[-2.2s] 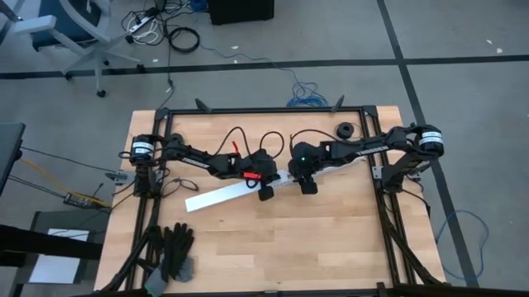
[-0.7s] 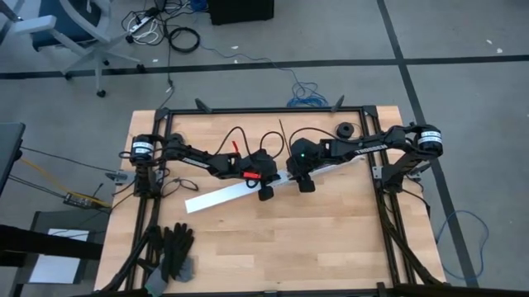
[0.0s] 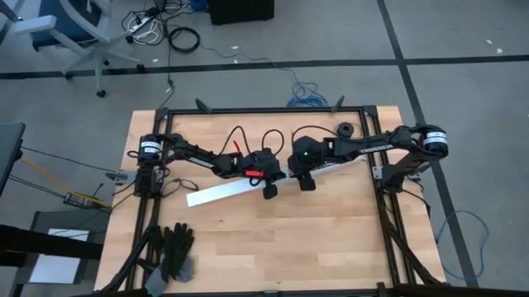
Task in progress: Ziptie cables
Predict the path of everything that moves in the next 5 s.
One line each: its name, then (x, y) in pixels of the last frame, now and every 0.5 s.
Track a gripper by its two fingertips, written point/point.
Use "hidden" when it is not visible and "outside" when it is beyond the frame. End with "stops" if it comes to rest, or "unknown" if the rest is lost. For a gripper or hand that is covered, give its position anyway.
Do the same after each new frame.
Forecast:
robot's right gripper: (289, 177)/(287, 168) (293, 176)/(292, 167) (297, 178)/(296, 169) (303, 175)/(302, 165) (297, 174)/(296, 164) (297, 176)/(295, 167) stops

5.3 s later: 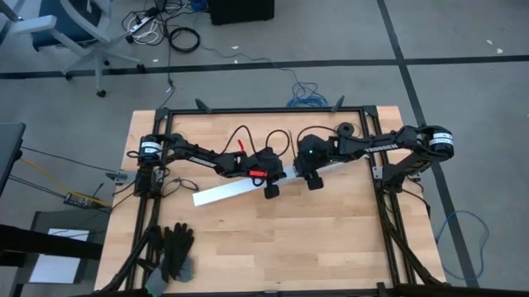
white slotted cable duct: (282, 176) (282, 176) (283, 177) (282, 176) (281, 172) (278, 164) (273, 162) (272, 162) stops
black zip tie: (295, 156) (294, 154) (296, 157) (296, 158) (295, 156) (292, 148) (287, 148) (286, 148) stops
robot's left gripper: (285, 176)/(285, 176) (285, 176)/(285, 176) (287, 175)/(287, 175) (286, 173)/(286, 173) (284, 172)/(284, 172) (279, 163)/(279, 163) (272, 161)/(272, 161) stops
robot's right gripper: (295, 176)/(293, 166) (296, 175)/(293, 166) (297, 175)/(295, 167) (295, 172)/(293, 164) (316, 162)/(318, 154) (316, 167)/(319, 161) (301, 159)/(303, 152) (289, 164)/(291, 154) (288, 166)/(289, 154) (288, 165)/(288, 154) (285, 162)/(284, 150)

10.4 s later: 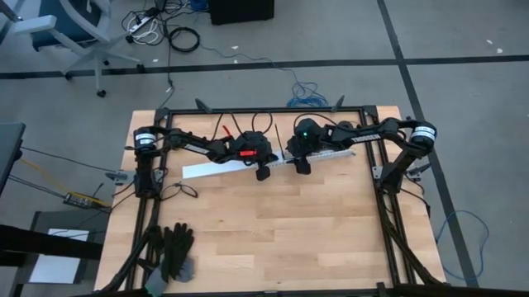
robot's left gripper: (277, 158)/(277, 158) (279, 158)/(279, 158) (290, 158)/(290, 158) (293, 151)/(293, 151) (279, 154)/(279, 154) (255, 151)/(255, 151) (251, 154)/(251, 154) (262, 155)/(262, 155) (271, 158)/(271, 158) stops

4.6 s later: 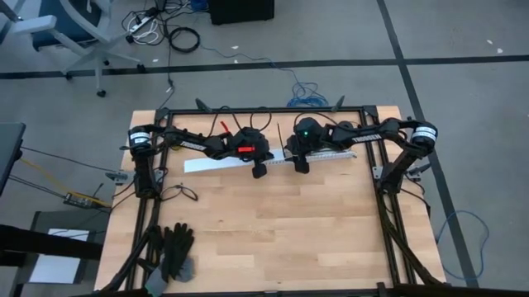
black zip tie: (282, 144) (283, 144) (284, 145) (284, 145) (284, 144) (285, 143) (289, 142) stops
robot's left gripper: (273, 157)/(273, 157) (273, 157)/(273, 157) (273, 156)/(273, 156) (273, 156)/(273, 156) (273, 156)/(273, 156) (274, 155)/(274, 155) (276, 155)/(276, 155) (277, 155)/(277, 155) (278, 155)/(278, 155) (280, 155)/(280, 155) (285, 155)/(285, 155)
robot's right gripper: (284, 160)/(284, 150) (284, 161)/(284, 152) (288, 158)/(287, 147) (290, 161)/(289, 149) (290, 161)/(289, 150) (289, 161)/(288, 151) (292, 161)/(292, 151) (298, 161)/(297, 155) (296, 160)/(296, 160) stops

